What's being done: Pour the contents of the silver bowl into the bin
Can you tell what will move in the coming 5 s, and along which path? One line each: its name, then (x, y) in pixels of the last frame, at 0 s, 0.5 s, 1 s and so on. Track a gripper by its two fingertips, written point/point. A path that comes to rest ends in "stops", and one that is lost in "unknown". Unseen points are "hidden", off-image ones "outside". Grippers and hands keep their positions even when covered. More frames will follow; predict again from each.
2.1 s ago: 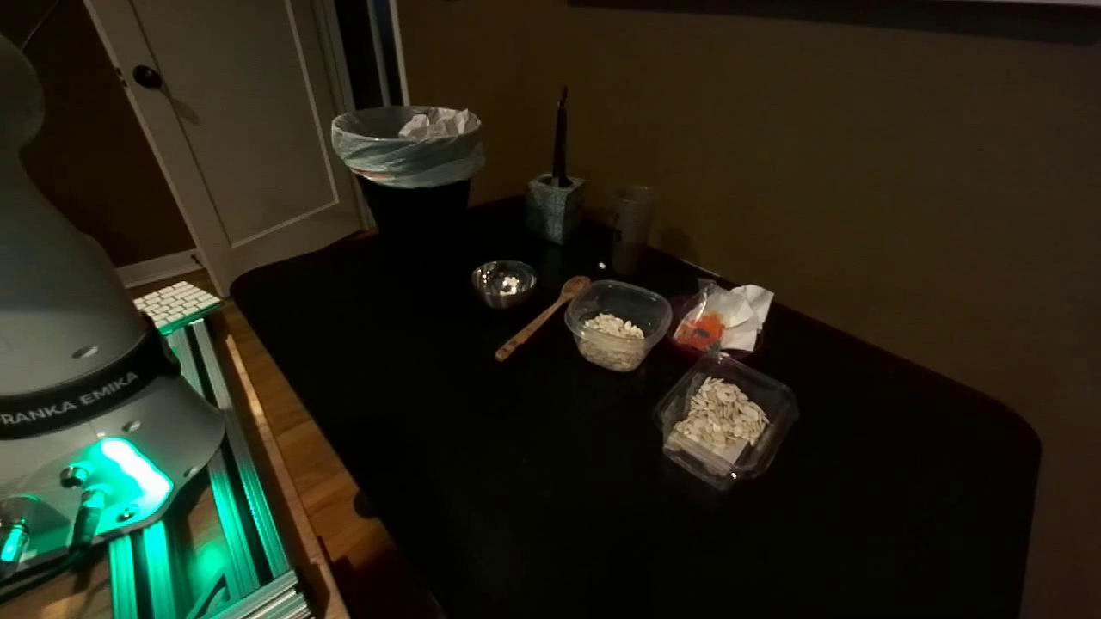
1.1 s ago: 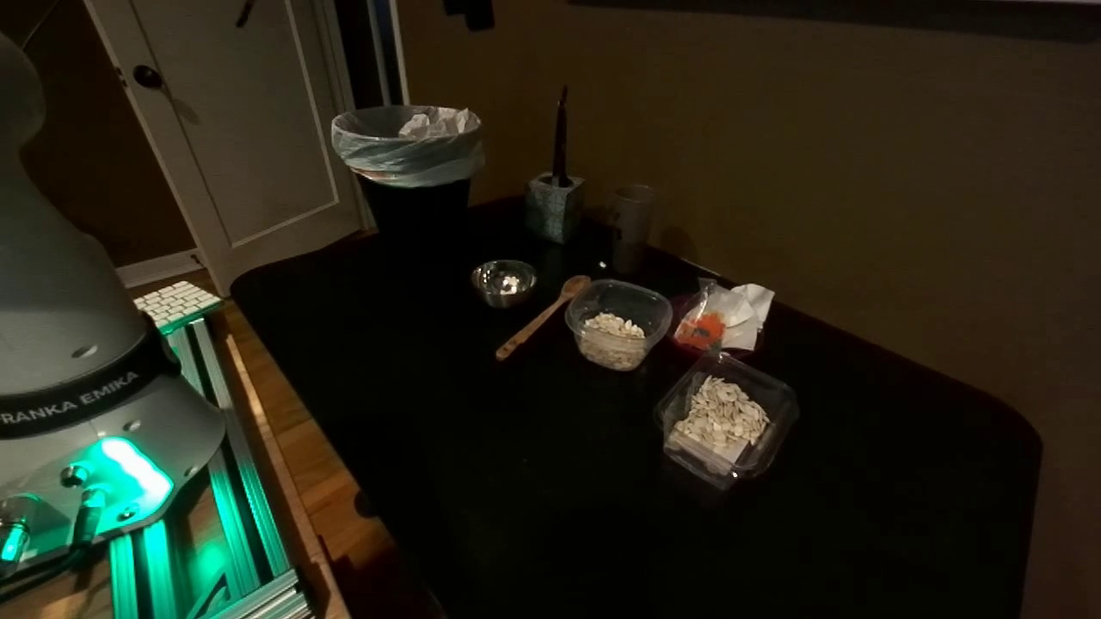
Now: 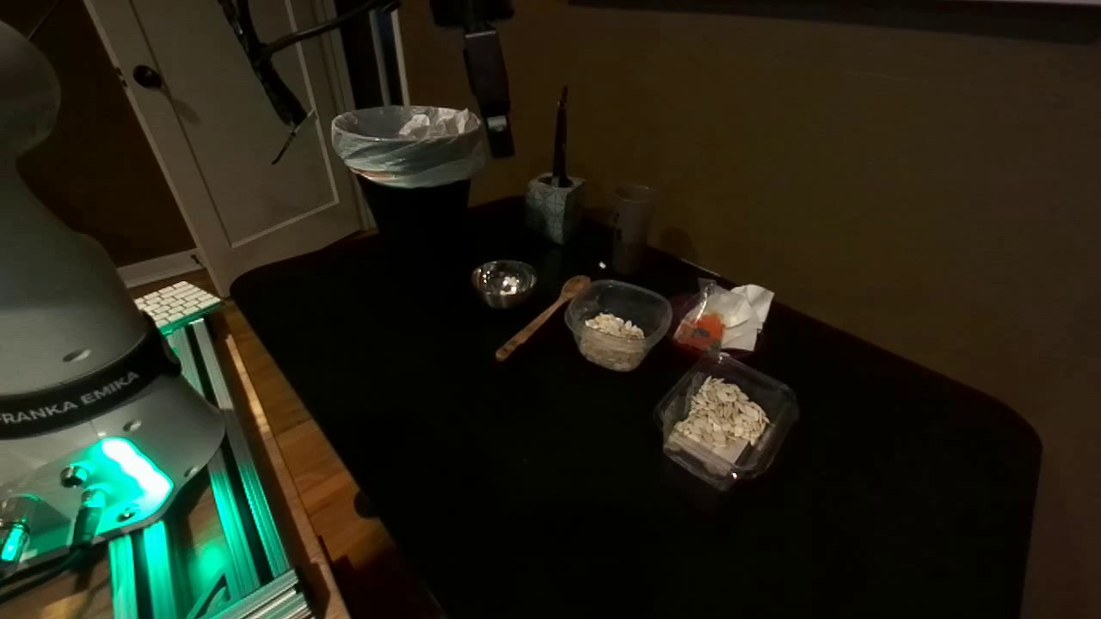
gripper: (506, 156)/(500, 145) (465, 233)/(474, 207) (428, 262)/(435, 236) (429, 261)/(436, 235) (429, 261)/(436, 235) (443, 266)/(458, 236) (477, 284)/(496, 252) (467, 320)/(480, 288) (482, 306)/(495, 272) (494, 317)/(501, 295) (502, 305)/(503, 302)

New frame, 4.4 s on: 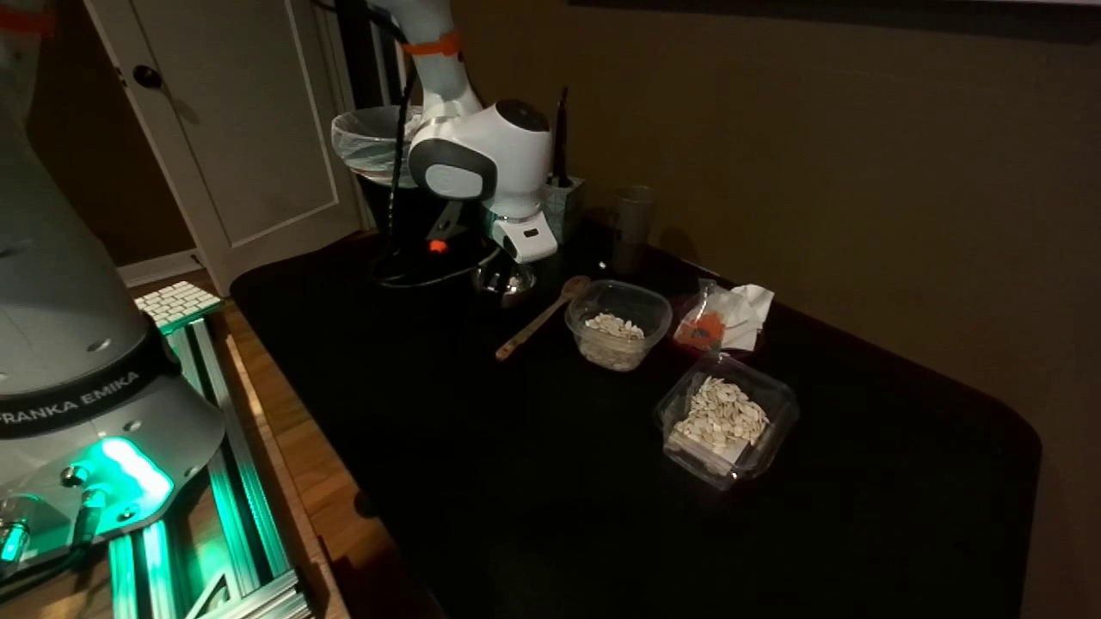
silver bowl: (504, 284) (507, 281) (503, 243) (481, 160) (447, 101) (449, 56) (424, 41) (414, 24) (431, 4) (433, 0) hidden
gripper: (492, 315)/(501, 290) (499, 311)/(501, 305) (502, 271)/(503, 269) (486, 186)/(486, 184) (457, 126)/(456, 124) (464, 81)/(463, 79) (423, 25)/(421, 23) (441, 43)/(439, 42) outside outside outside

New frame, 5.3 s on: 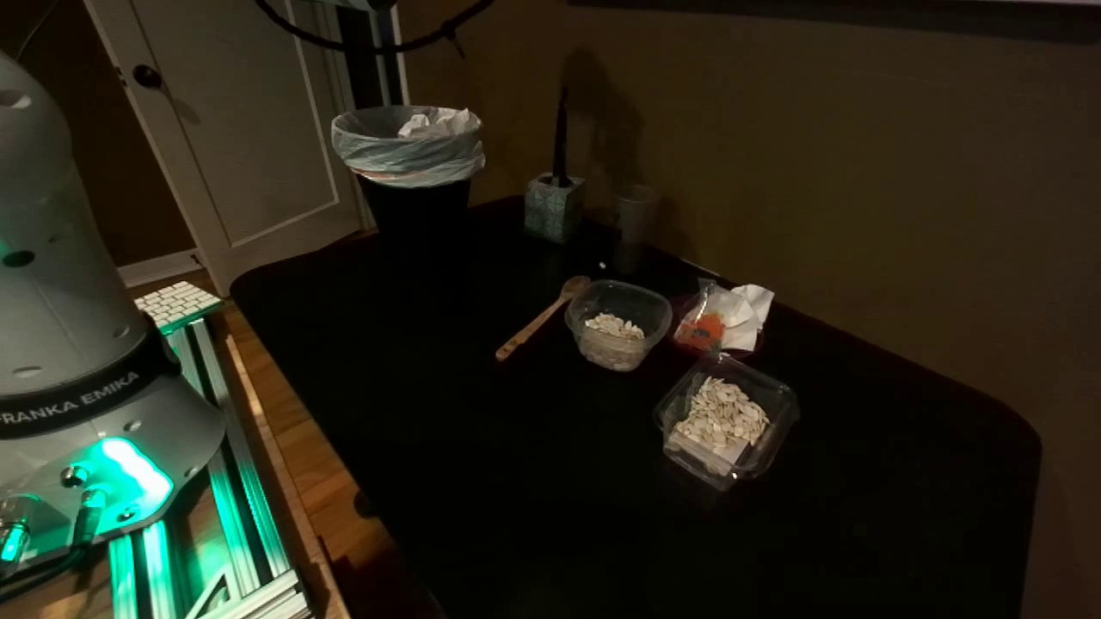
silver bowl: hidden hidden hidden hidden hidden (459, 5) (503, 64) (512, 126) (505, 183) (496, 230) (486, 270)
gripper: outside outside outside outside outside (475, 1)/outside (531, 72)/(528, 71) (545, 180)/(543, 179) (516, 226)/(515, 224) (488, 269)/(487, 267) (480, 302)/(479, 299)

